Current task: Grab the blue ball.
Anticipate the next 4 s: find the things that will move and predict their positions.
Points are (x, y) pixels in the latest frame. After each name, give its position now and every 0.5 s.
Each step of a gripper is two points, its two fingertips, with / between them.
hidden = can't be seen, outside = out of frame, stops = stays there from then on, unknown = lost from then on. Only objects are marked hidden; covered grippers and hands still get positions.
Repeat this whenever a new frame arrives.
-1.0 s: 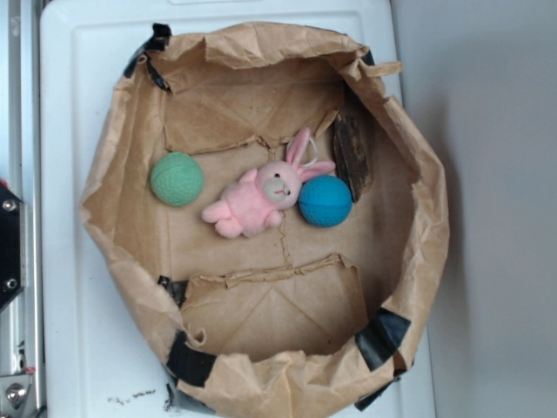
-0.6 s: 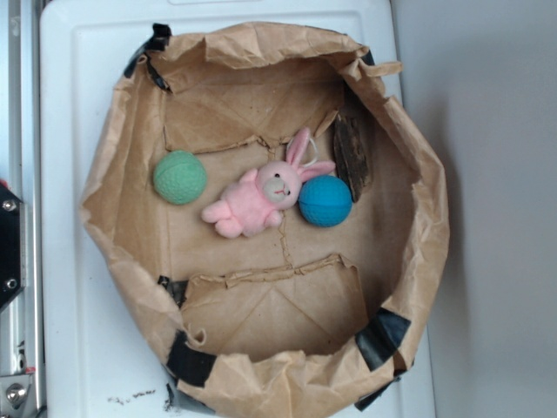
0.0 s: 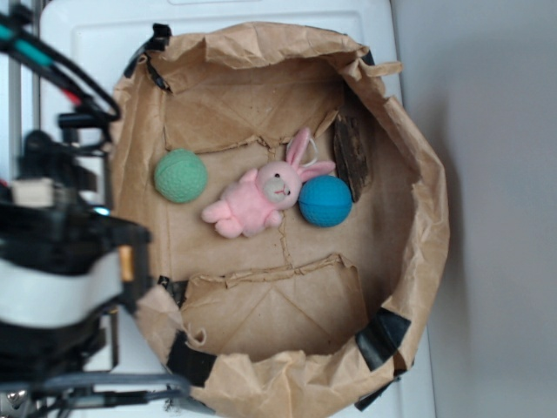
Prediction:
blue ball: (325, 201) (325, 201) hidden hidden hidden (325, 201) (318, 193) (302, 178) (286, 162)
pink plush bunny: (264, 191) (264, 191) hidden hidden (264, 191) (264, 190) (259, 185) (248, 175) (238, 165)
black robot gripper: (90, 190)/(101, 309) (233, 159)/(237, 267) (280, 151)/(280, 253) (284, 151)/(283, 251) (305, 152)/(299, 241) (325, 156)/(317, 230) (326, 154)/(317, 222) (311, 139)/(304, 210) (297, 125)/(292, 199)

